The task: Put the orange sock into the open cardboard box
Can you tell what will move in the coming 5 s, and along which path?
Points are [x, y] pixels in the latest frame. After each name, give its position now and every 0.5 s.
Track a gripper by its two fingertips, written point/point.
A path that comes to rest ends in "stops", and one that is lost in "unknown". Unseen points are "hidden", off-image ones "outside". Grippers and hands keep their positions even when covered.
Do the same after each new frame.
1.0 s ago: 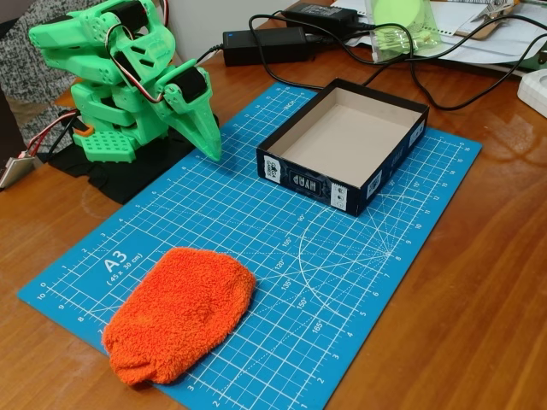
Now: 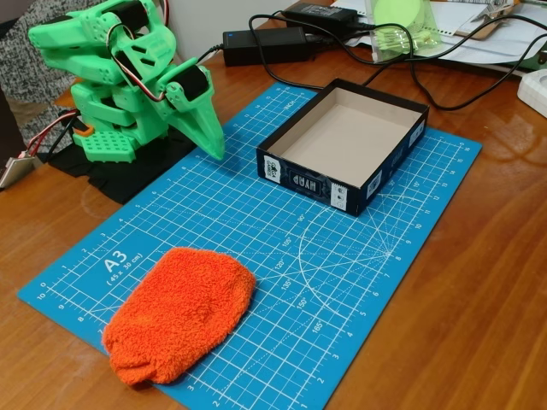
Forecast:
orange sock: [179, 314] [179, 314] [179, 314] [213, 238] [246, 162] [280, 85] [311, 73] [330, 88] [353, 131] [358, 141] [358, 141]
gripper: [221, 157]/[222, 156] [202, 176]/[206, 175] [143, 269]/[187, 279] [140, 298]/[197, 322] [160, 295]/[163, 296] [274, 92]/[276, 90] [298, 81]/[300, 79] [329, 94]/[340, 89] [322, 92]/[377, 64] [236, 141]/[283, 120] [225, 157]/[261, 137]

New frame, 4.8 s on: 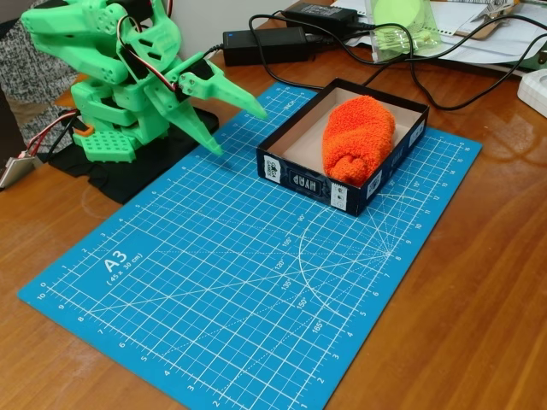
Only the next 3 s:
gripper: [220, 151]/[266, 129] [230, 156]/[238, 151] [229, 156]/[229, 156] [230, 159]/[230, 159] [224, 162]/[224, 162] stops

